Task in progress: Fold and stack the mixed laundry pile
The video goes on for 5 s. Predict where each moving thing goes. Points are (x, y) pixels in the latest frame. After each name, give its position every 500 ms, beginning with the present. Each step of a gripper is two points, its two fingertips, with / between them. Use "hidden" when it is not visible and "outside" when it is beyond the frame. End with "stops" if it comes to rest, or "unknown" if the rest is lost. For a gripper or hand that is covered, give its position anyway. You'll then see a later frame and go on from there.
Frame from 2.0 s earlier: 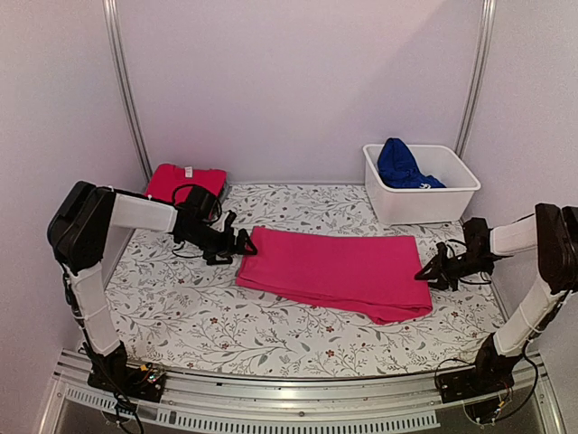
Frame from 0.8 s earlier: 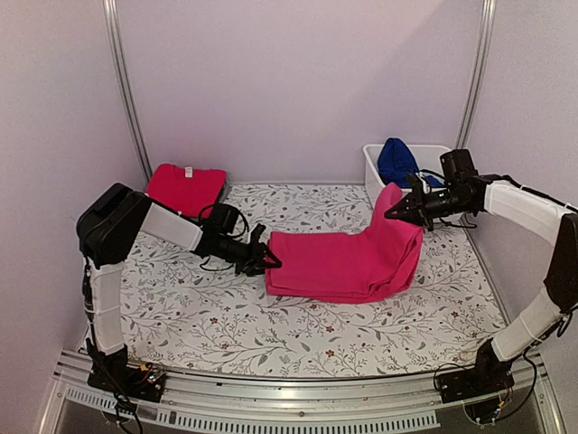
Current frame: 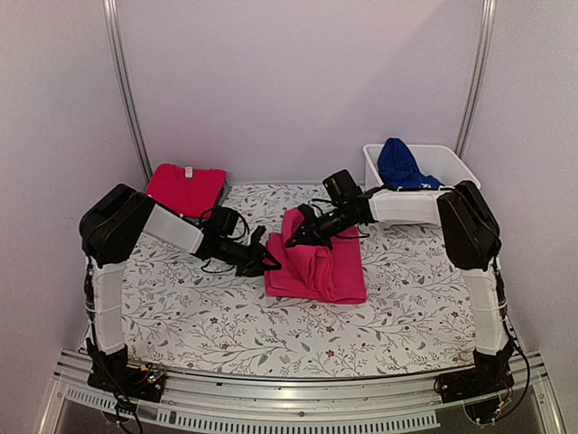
pink garment: (316, 264) (316, 264) (318, 266) (316, 267) (315, 267) (313, 268) (310, 269) (298, 262) (294, 260) (296, 263) (297, 266)
robot's left gripper: (277, 270)/(280, 267) (278, 270)/(281, 267) (277, 270)/(281, 268) (277, 270)/(281, 267) (230, 257)/(244, 243) (282, 230)/(298, 229) (295, 303)/(309, 312) (231, 270)/(248, 273) (248, 235)/(265, 237) (247, 284)/(259, 287) (259, 221)/(274, 219)
robot's right gripper: (286, 247)/(286, 248) (284, 251)/(285, 252) (290, 255)/(291, 255) (285, 260)/(286, 261) (269, 246)/(278, 260) (326, 214)/(331, 225) (322, 256)/(330, 262) (322, 283)/(330, 288) (320, 242)/(327, 247) (315, 241)/(323, 244) (301, 241)/(310, 243)

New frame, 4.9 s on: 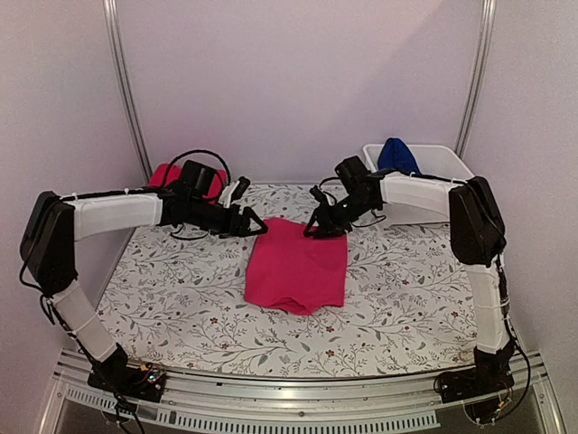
pink garment: (297, 266) (291, 261) (283, 253) (284, 251) (288, 248) (296, 259) stops
robot's left gripper: (250, 233)/(267, 232) (275, 241)/(286, 235) (251, 222)/(264, 211) (268, 267)/(286, 264) (238, 255)/(256, 250) (212, 252)/(234, 238) (198, 255)/(216, 234) (197, 259)/(215, 238) (201, 264)/(219, 244) (203, 261)/(220, 241) (209, 260)/(223, 238)
robot's right gripper: (304, 236)/(312, 238) (300, 276)/(308, 278) (262, 282)/(269, 285) (309, 202)/(319, 206) (319, 251)/(324, 251) (322, 271)/(331, 270) (251, 282)/(258, 274) (258, 299)/(265, 287) (261, 295)/(269, 278) (268, 290)/(268, 290) (255, 270)/(264, 257)

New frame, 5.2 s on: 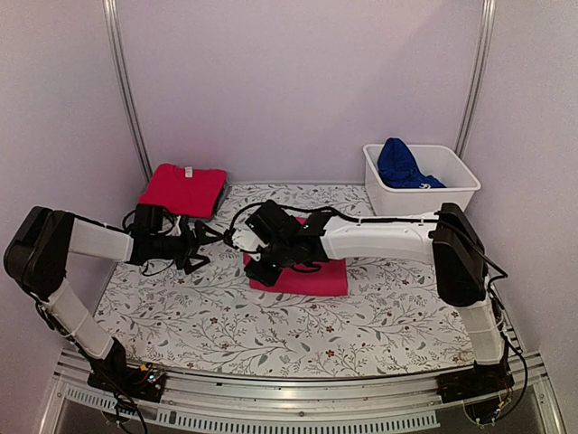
pink garment: (298, 256) (298, 256) (298, 254) (299, 254) (299, 254) (296, 251) (277, 229) (249, 200) (239, 195) (229, 184) (213, 176)
robot's left gripper: (210, 260)/(223, 237) (210, 257)/(224, 234) (217, 255)/(228, 231) (240, 262)/(252, 239) (267, 266)/(276, 243) (278, 256)/(279, 254) (259, 230)/(262, 228) (230, 190)/(233, 190) (222, 184)/(225, 184) (214, 173)/(218, 174) (200, 167)/(203, 167)
robot's right gripper: (250, 277)/(258, 262) (257, 285)/(258, 285) (257, 269)/(257, 269) (259, 269)/(259, 269) (257, 270)/(257, 270) (257, 272)/(259, 268) (271, 222)/(289, 205) (289, 221)/(309, 205) (289, 221)/(309, 204) (293, 223)/(323, 200) (299, 222)/(330, 200)

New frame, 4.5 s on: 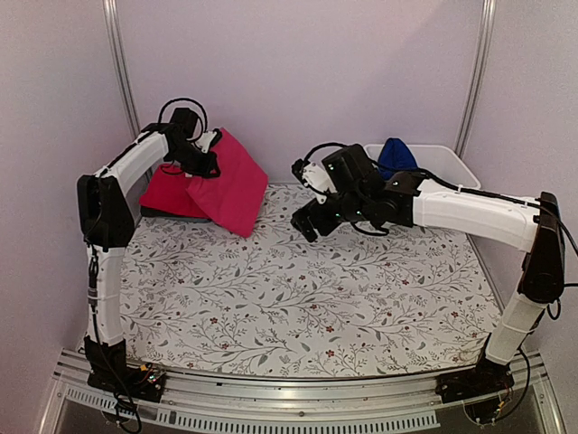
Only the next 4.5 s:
pink garment: (228, 184) (212, 175) (196, 167) (188, 176) (184, 181) stops
robot's left gripper: (214, 173)/(217, 174) (199, 166)/(202, 166) (179, 159)/(182, 159) (166, 181)/(169, 181) (145, 171)/(166, 172) (124, 131)/(152, 132) (152, 156)/(175, 151) (130, 187)/(153, 178) (132, 130)/(162, 126) (209, 180)/(241, 186)
robot's right gripper: (294, 223)/(324, 200) (299, 222)/(330, 200) (295, 218)/(326, 197) (291, 219)/(322, 197) (285, 215)/(317, 195) (305, 216)/(336, 198) (328, 193)/(361, 181) (330, 203)/(363, 193) (376, 167)/(410, 166) (396, 171)/(426, 172)

